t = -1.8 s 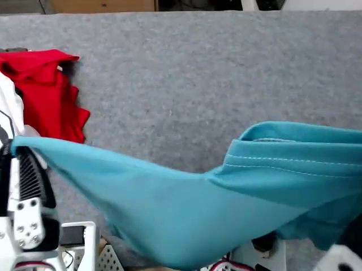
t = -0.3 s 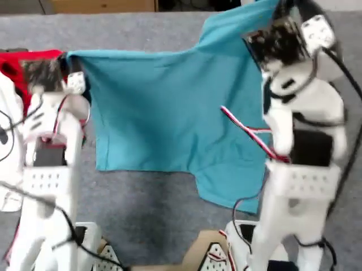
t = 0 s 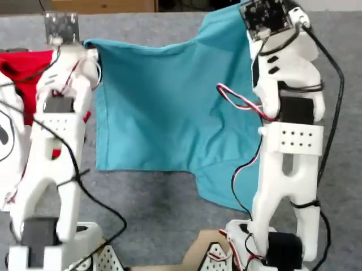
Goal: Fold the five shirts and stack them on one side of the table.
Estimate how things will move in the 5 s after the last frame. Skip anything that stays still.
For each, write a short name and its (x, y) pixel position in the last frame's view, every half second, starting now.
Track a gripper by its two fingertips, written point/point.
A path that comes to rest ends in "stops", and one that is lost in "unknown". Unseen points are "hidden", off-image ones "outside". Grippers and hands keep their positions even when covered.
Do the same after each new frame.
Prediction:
teal T-shirt: (188, 107) (187, 125) (189, 141) (191, 125) (189, 120) (189, 123) (188, 121) (189, 133) (189, 142) (188, 143) (188, 145)
left gripper: (81, 44)/(88, 45) (90, 66)/(96, 66) (99, 119)/(105, 119) (95, 95)/(101, 95) (102, 88)/(108, 88) (100, 88)/(106, 88) (90, 85)/(97, 85) (94, 117)/(100, 118) (96, 144)/(102, 145) (97, 158)/(103, 159) (98, 164)/(104, 165)
right gripper: (274, 7)/(281, 5) (264, 61)/(269, 58) (259, 119)/(264, 115) (281, 36)/(287, 33) (275, 12)/(281, 10) (284, 48)/(291, 46) (266, 33)/(271, 29) (267, 84)/(272, 80) (267, 131)/(272, 128) (262, 174)/(268, 171) (259, 195)/(264, 191)

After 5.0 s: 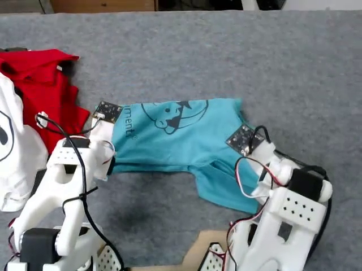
teal T-shirt: (188, 145) (188, 145) (188, 145) (188, 145) (188, 145) (188, 145) (193, 143) (201, 139) stops
left gripper: (98, 164)/(104, 165) (97, 164)/(112, 167) (88, 138)/(106, 142) (102, 137)/(118, 142) (115, 141)/(128, 143) (119, 138)/(132, 140) (122, 136)/(134, 138) stops
right gripper: (259, 195)/(264, 191) (257, 197)/(264, 186) (266, 181)/(271, 168) (269, 130)/(270, 114) (251, 132)/(249, 115) (247, 131)/(248, 120) (253, 129)/(255, 123) (272, 126)/(274, 119) (289, 128)/(286, 115) (284, 126)/(282, 113) (267, 126)/(268, 117)

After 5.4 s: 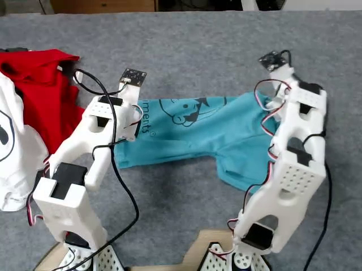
right gripper: (277, 117)/(281, 113) (274, 113)/(277, 107) (270, 108)/(273, 100) (282, 98)/(285, 87) (282, 96)/(284, 83) (266, 104)/(268, 93) (260, 104)/(263, 97) (268, 101)/(272, 95) (271, 102)/(275, 96) (261, 105)/(266, 99) (274, 96)/(278, 89)

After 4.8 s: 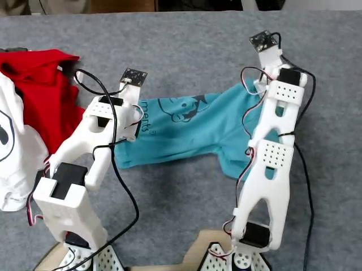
left gripper: (124, 136)/(135, 139) (124, 136)/(135, 139) (123, 121)/(134, 123) (120, 124)/(131, 127) (118, 128)/(128, 130) (116, 118)/(128, 120) (118, 98)/(130, 98) (124, 112)/(136, 113) (131, 126)/(142, 128) (136, 141)/(147, 144) (137, 160)/(147, 165)
right gripper: (261, 95)/(265, 91) (294, 96)/(297, 86) (282, 107)/(284, 93) (270, 136)/(266, 126) (258, 165)/(248, 160) (260, 157)/(254, 149) (266, 140)/(266, 126) (264, 125)/(265, 114) (262, 110)/(265, 102) (264, 97)/(267, 92) (279, 93)/(284, 88)

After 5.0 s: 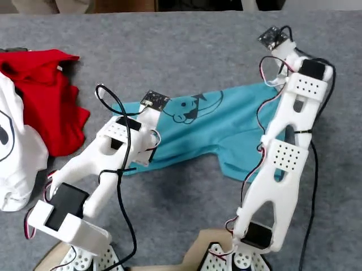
left gripper: (137, 160)/(147, 165) (135, 152)/(145, 157) (131, 169)/(141, 174) (125, 171)/(135, 175) (126, 146)/(136, 150) (117, 124)/(128, 127) (112, 118)/(123, 120) (112, 132)/(123, 135) (112, 144)/(122, 147) stops
right gripper: (279, 93)/(284, 88) (283, 89)/(286, 81) (300, 78)/(301, 63) (289, 86)/(291, 71) (255, 116)/(253, 102) (265, 127)/(264, 112) (269, 139)/(267, 124) (262, 152)/(260, 137) (257, 171)/(254, 156) (255, 174)/(254, 159) (254, 173)/(255, 160)

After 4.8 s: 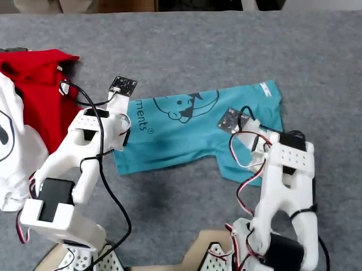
left gripper: (112, 146)/(122, 150) (112, 146)/(122, 150) (112, 146)/(122, 150) (112, 146)/(122, 150) (112, 146)/(122, 150) (112, 146)/(122, 150) (112, 146)/(122, 150) (108, 150)/(119, 153) (104, 158)/(114, 162) (104, 175)/(114, 179) (104, 175)/(114, 179)
right gripper: (255, 173)/(255, 159) (254, 172)/(256, 162) (253, 173)/(257, 167) (255, 183)/(259, 178) (258, 181)/(260, 168) (256, 184)/(258, 172) (253, 188)/(255, 179) (253, 188)/(254, 177) (255, 188)/(254, 174) (250, 194)/(247, 180) (253, 187)/(248, 173)

